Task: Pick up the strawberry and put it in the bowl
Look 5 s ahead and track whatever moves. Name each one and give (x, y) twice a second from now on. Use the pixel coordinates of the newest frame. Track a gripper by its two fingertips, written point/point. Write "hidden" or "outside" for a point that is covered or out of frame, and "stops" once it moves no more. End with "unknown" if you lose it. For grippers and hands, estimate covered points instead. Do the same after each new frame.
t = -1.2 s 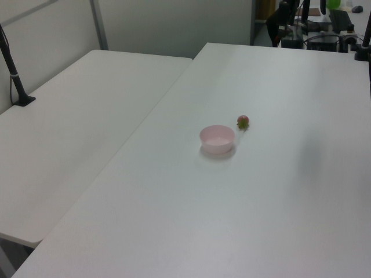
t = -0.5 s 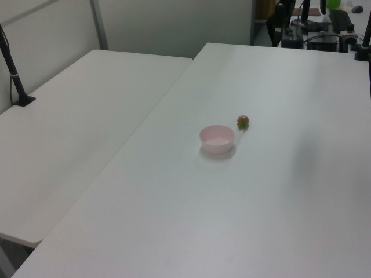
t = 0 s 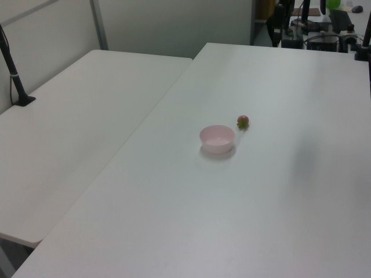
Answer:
red strawberry: (243, 122) (243, 122) (243, 122) (243, 122) (243, 122) (243, 122) (241, 121) (229, 114) (225, 127) (223, 139) (217, 141)
gripper: (285, 29)/(277, 40) (283, 34)/(276, 45) (273, 61)/(257, 69) (266, 97)/(242, 102) (262, 104)/(238, 106) (254, 121)/(232, 122) (247, 124)/(236, 124) (232, 112)/(221, 112) (228, 126)/(217, 127) (234, 121)/(212, 124) (257, 87)/(238, 97)

